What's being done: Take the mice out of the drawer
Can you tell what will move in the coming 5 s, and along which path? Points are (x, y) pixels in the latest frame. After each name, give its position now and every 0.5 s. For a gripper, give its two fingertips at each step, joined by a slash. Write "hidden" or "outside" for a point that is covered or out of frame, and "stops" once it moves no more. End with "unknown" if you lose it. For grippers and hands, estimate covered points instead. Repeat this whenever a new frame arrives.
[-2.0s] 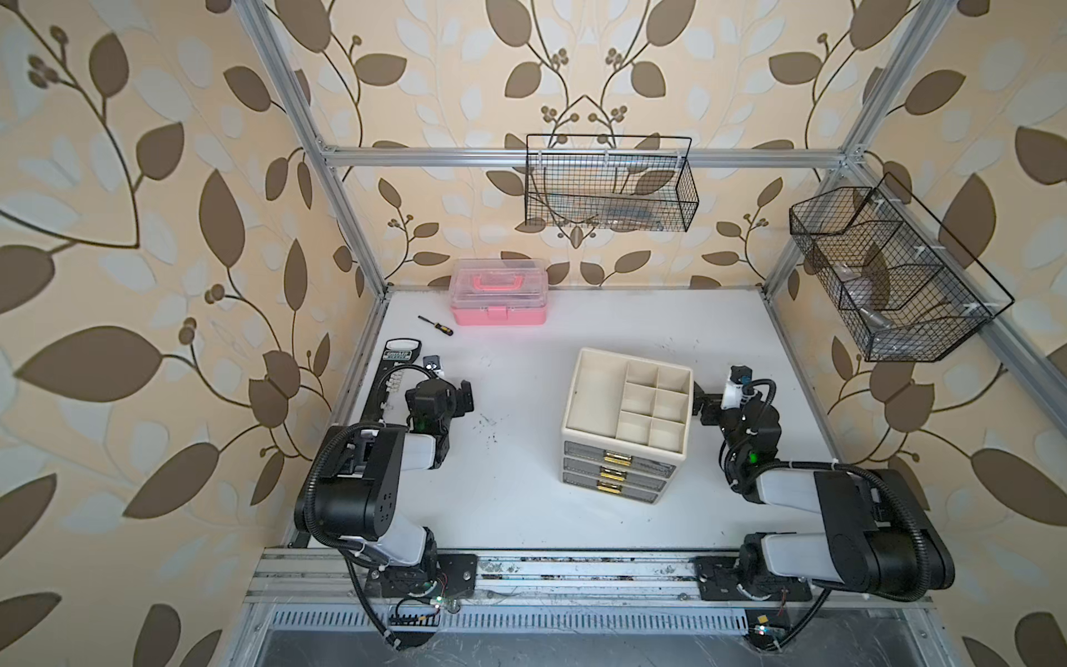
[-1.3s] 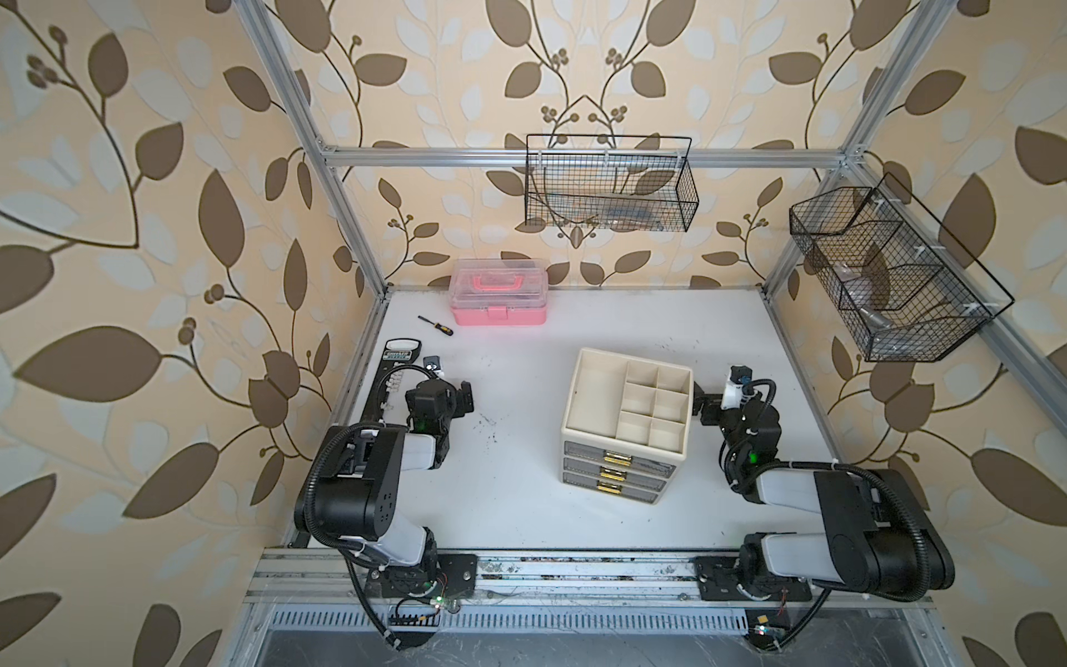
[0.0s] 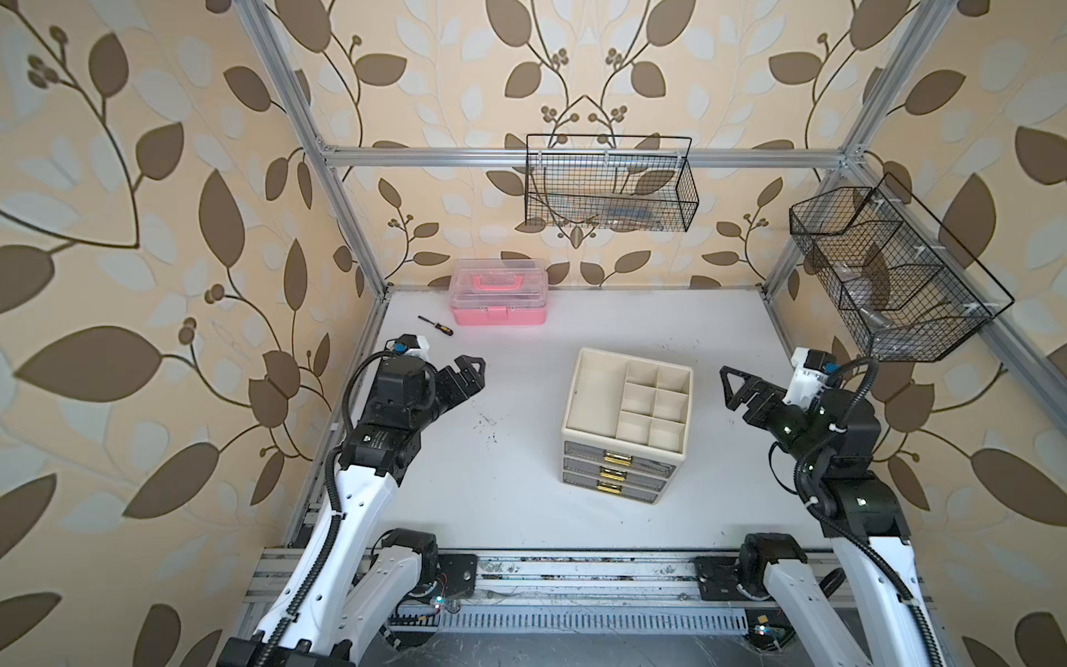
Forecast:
beige drawer organizer: (625, 422) (624, 422) (604, 414) (585, 405) (580, 400) (580, 400) (579, 396) (568, 386) (556, 375) stops
grey drawer with gold handle: (619, 459) (618, 458) (599, 450) (583, 440) (579, 435) (579, 435) (577, 431) (567, 421) (557, 408) stops
robot's left gripper: (450, 383)/(484, 363) (540, 417)/(576, 418) (545, 415)/(583, 418) (520, 413)/(561, 409) (468, 370)/(519, 369) (514, 348)/(552, 362) (518, 351)/(540, 361) (507, 357)/(521, 361) stops
robot's right gripper: (722, 370)/(757, 384) (672, 401)/(694, 406) (630, 378)/(653, 386) (595, 326)/(617, 335) (663, 361)/(686, 368) (631, 442)/(653, 442) (630, 413)/(645, 415) (613, 373)/(627, 377) (622, 382)/(633, 388) (607, 410)/(616, 417) (593, 394)/(597, 400)

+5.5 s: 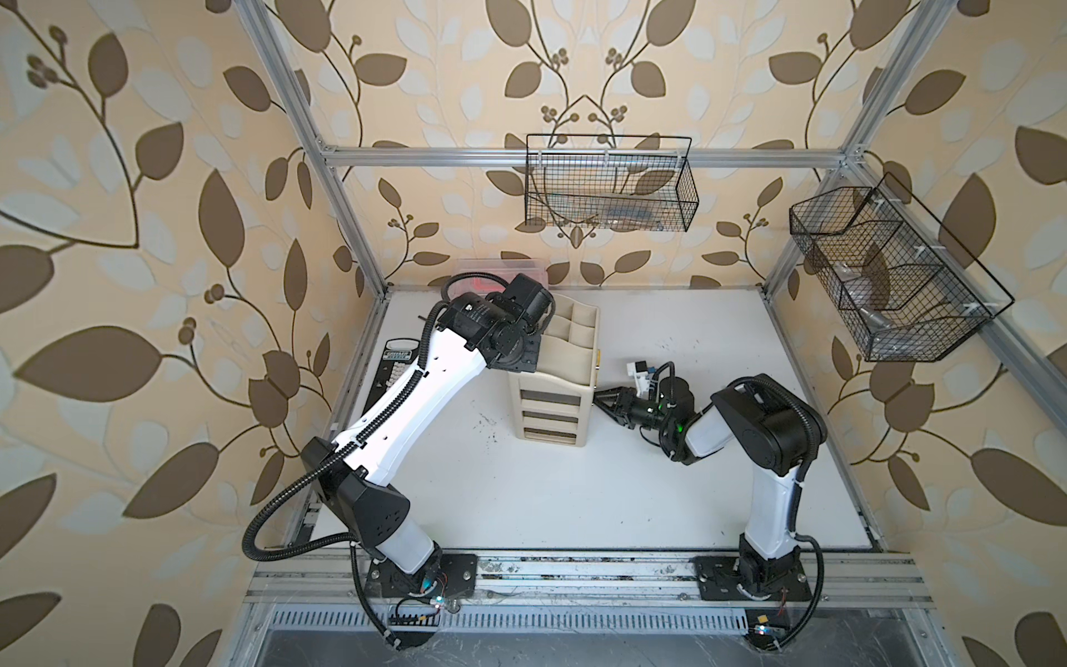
grey drawer with gold handle: (555, 402) (555, 402) (557, 402) (578, 398) (596, 398) stops
robot's left gripper: (511, 357)/(515, 357) (511, 357)/(515, 358) (510, 357)/(514, 357) (511, 356)/(515, 357) (507, 355)/(510, 355) (512, 354)/(515, 355) (490, 350)/(514, 354) (484, 350)/(509, 353) (490, 352)/(510, 354) (497, 355)/(514, 354) (506, 356)/(520, 355)
robot's right gripper: (591, 396)/(594, 401) (591, 393)/(592, 395) (594, 392)/(594, 394) (613, 392)/(613, 394) (636, 397)/(636, 398) (642, 399)/(643, 402) (640, 374)/(651, 379) (603, 390)/(623, 385) (598, 385)/(619, 385) (597, 370)/(615, 386) (600, 368)/(614, 397)

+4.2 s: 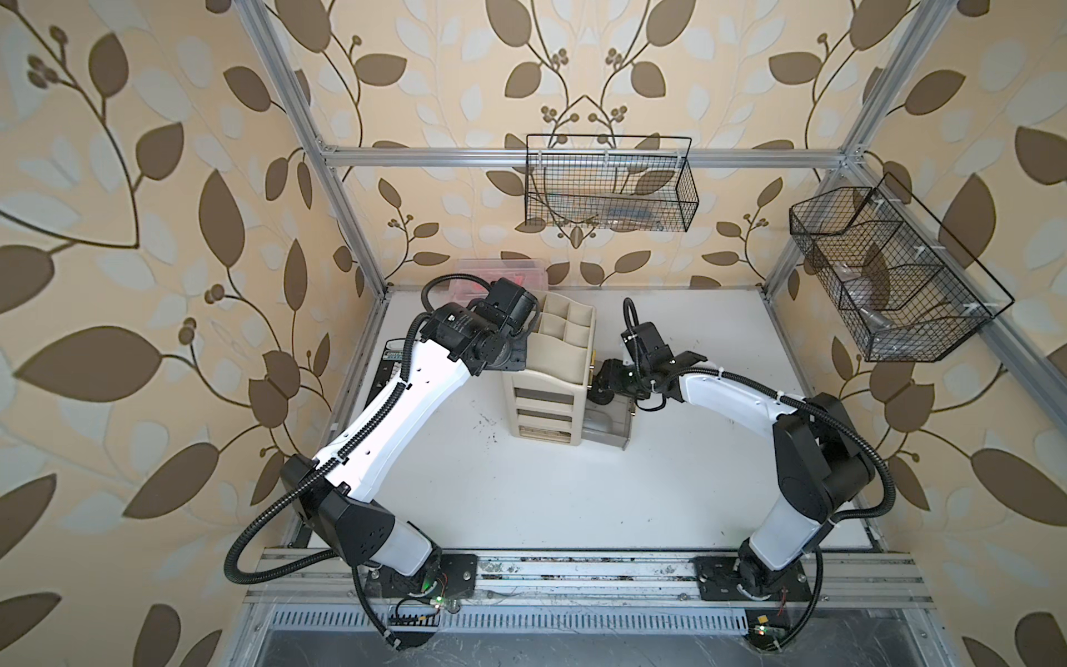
robot's left gripper: (492, 352)/(510, 353) (501, 355)/(518, 354) (509, 358)/(522, 357) (514, 362)/(524, 361) (517, 362)/(522, 361) stops
robot's right gripper: (596, 380)/(617, 385) (599, 370)/(616, 393) (597, 370)/(610, 403) (601, 374)/(611, 410) (598, 370)/(607, 404) (601, 374)/(609, 402) (601, 374)/(608, 396) (607, 369)/(616, 394) (598, 360)/(608, 389) stops

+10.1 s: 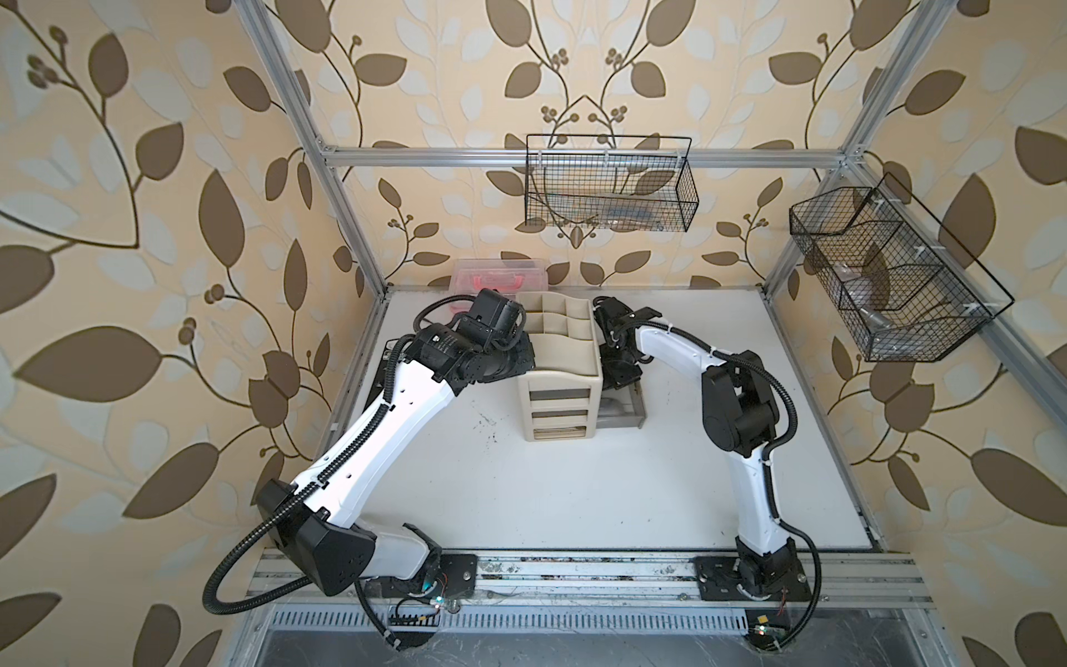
black computer mouse: (607, 375) (606, 372) (608, 365) (637, 367) (672, 393) (677, 407) stops
robot's right gripper: (608, 365)/(619, 385) (607, 360)/(618, 380) (607, 352)/(618, 373) (640, 346)/(652, 368) (680, 383)/(690, 406) (677, 394)/(690, 422) (658, 368)/(674, 399) (612, 360)/(629, 390) (608, 374)/(623, 405) (606, 384)/(621, 415) (603, 368)/(617, 396)

